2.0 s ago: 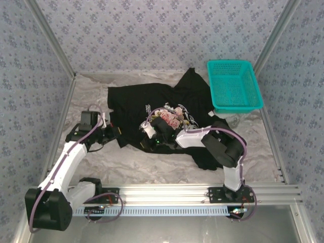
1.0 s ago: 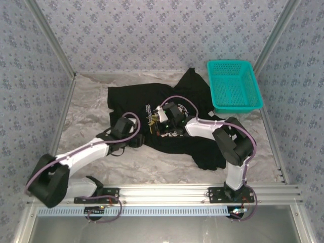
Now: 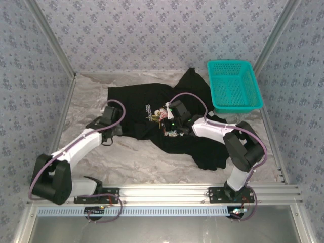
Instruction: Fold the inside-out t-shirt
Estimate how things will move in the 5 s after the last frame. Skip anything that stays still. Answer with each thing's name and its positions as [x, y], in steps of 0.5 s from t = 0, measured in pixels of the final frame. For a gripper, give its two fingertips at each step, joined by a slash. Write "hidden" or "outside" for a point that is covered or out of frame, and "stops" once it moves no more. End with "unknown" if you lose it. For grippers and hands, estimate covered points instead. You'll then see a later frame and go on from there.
robot's left gripper: [112, 128]/[115, 127] [133, 136]/[142, 136] [136, 141]/[143, 141] [137, 135]/[137, 135] [129, 121]/[129, 121] [132, 112]/[136, 111] [130, 117]/[137, 116] [133, 118]/[136, 117] [134, 115]/[134, 115] [126, 112]/[126, 112] [97, 114]/[97, 114]
robot's right gripper: [161, 125]/[161, 125] [161, 125]/[161, 125] [161, 125]/[161, 125] [161, 125]/[161, 125] [159, 125]/[159, 125] [161, 124]/[162, 124] [162, 125]/[162, 124] [162, 124]/[162, 124] [162, 125]/[162, 125] [156, 120]/[158, 120] [179, 131]/[187, 130]

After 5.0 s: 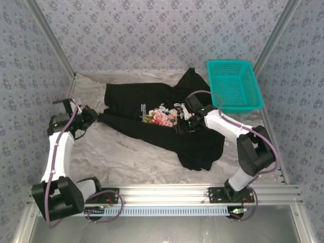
black t-shirt with floral print: [168, 116] [162, 113] [160, 109] stops
robot's left gripper: [97, 114]/[97, 114] [88, 115]/[88, 115] stops
robot's right gripper: [179, 130]/[187, 129] [177, 119]/[183, 119] [184, 130]/[194, 129] [190, 149]/[196, 150] [203, 133]/[204, 133] [193, 116]/[197, 119] [196, 135]/[203, 136] [193, 134]/[194, 134] [181, 122]/[182, 122] [187, 119]/[192, 121] [178, 118]/[185, 115]

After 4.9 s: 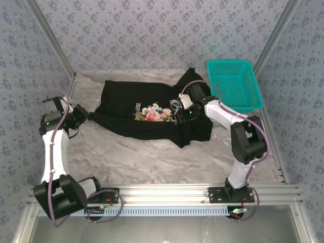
black t-shirt with floral print: [160, 109] [160, 109] [160, 109] [161, 101] [157, 101] [154, 121] [155, 135] [155, 135] [154, 132] [154, 129] [158, 124]
robot's left gripper: [87, 113]/[87, 113] [87, 113]/[87, 113] [87, 113]/[87, 113] [83, 111]/[83, 111] [44, 75]/[44, 75] [18, 58]/[18, 58] [72, 65]/[72, 65] [92, 76]/[98, 72] [94, 84]/[101, 77] [110, 123]/[118, 116] [112, 118]/[120, 113]
robot's right gripper: [178, 119]/[184, 117] [177, 118]/[183, 115] [180, 118]/[180, 118] [227, 88]/[228, 88] [260, 65]/[261, 65] outside [225, 28]/[226, 28] [190, 65]/[198, 65] [177, 94]/[187, 93] [193, 131]/[202, 133] [198, 119]/[207, 120]

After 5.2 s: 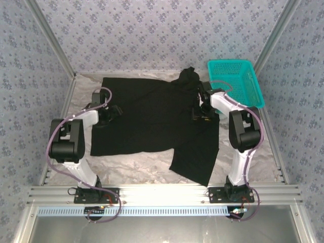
black t-shirt with floral print: [159, 123] [159, 122] [159, 121] [158, 117] [158, 117] [158, 117] [158, 117] [157, 115] stops
robot's left gripper: [111, 118]/[119, 112] [110, 99]/[119, 93] [110, 98]/[117, 92] [108, 97]/[116, 90] [108, 111]/[118, 105] [110, 117]/[121, 111] [111, 116]/[122, 110] [91, 131]/[102, 123] [87, 149]/[96, 138] [89, 149]/[96, 142] [90, 148]/[92, 145]
robot's right gripper: [195, 118]/[205, 119] [183, 94]/[193, 97] [180, 86]/[189, 91] [181, 90]/[191, 94] [196, 147]/[208, 147] [197, 173]/[208, 173] [198, 177]/[205, 178] [196, 166]/[196, 166] [192, 157]/[193, 157] stops

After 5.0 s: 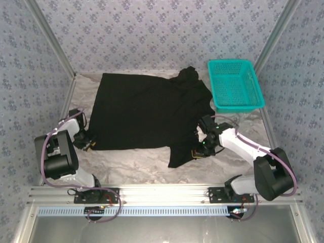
black t-shirt with floral print: [156, 115] [156, 114] [157, 114] [156, 108] [156, 103] [156, 102] [156, 102] [156, 101] [156, 101] [158, 106] [163, 118]
robot's left gripper: [90, 148]/[92, 145] [91, 143]/[91, 143] [92, 142]/[92, 142] [90, 123]/[90, 123] [94, 107]/[95, 107] [98, 100]/[99, 100] [98, 100]/[99, 99] [91, 102]/[96, 96] [105, 111]/[111, 105] [108, 119]/[114, 113] [112, 134]/[119, 128]
robot's right gripper: [194, 156]/[195, 156] [201, 154]/[201, 154] [210, 153]/[210, 153] [205, 112]/[205, 112] [200, 96]/[200, 96] [208, 92]/[208, 92] [200, 88]/[200, 88] [196, 82]/[201, 83] [188, 111]/[195, 112] [197, 123]/[203, 124] [206, 133]/[212, 134]

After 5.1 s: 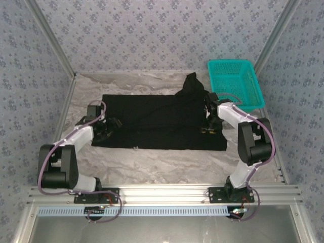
robot's left gripper: [112, 132]/[119, 126] [114, 126]/[121, 120] [110, 118]/[117, 113] [109, 134]/[117, 128] [111, 128]/[118, 122] [111, 125]/[118, 120] [110, 119]/[117, 113] [108, 116]/[115, 110] [107, 119]/[114, 113] stops
robot's right gripper: [204, 131]/[210, 132] [200, 128]/[206, 128] [199, 126]/[205, 126] [198, 126]/[205, 126] [193, 126]/[199, 127] [175, 134]/[181, 134] [178, 133]/[184, 133] [193, 125]/[200, 126] [197, 126]/[204, 127] [197, 127]/[202, 128] [198, 127]/[199, 127]

